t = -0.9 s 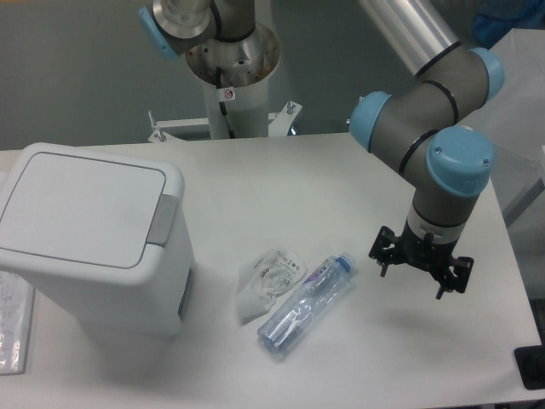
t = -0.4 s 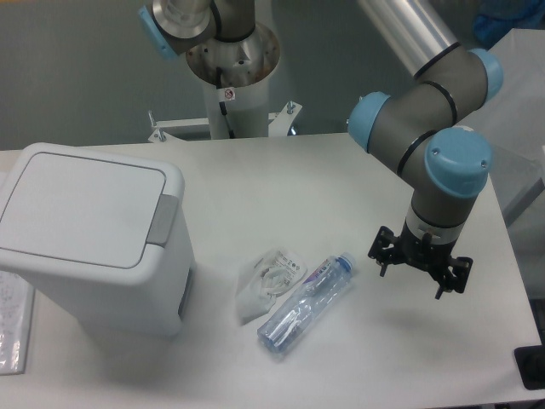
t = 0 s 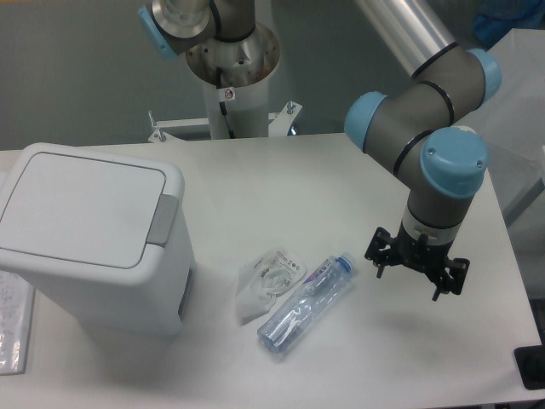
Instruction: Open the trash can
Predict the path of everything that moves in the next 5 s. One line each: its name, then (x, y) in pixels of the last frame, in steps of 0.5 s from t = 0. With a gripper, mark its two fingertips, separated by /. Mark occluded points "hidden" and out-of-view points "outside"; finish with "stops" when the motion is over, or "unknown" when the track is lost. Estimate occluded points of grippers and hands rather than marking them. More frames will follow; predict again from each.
white trash can lid: (83, 209) (83, 209) (83, 209) (83, 209) (83, 209) (83, 209) (83, 209) (83, 209) (42, 183) (13, 167) (12, 169)
gripper: (435, 296)/(383, 275) (426, 299)/(373, 283) (409, 304)/(354, 292) (380, 289)/(318, 277) (292, 285)/(226, 266) (271, 271)/(206, 252) (233, 254)/(171, 233) (229, 245)/(168, 225) (231, 245)/(171, 226) (237, 247)/(173, 227) (332, 283)/(269, 268)

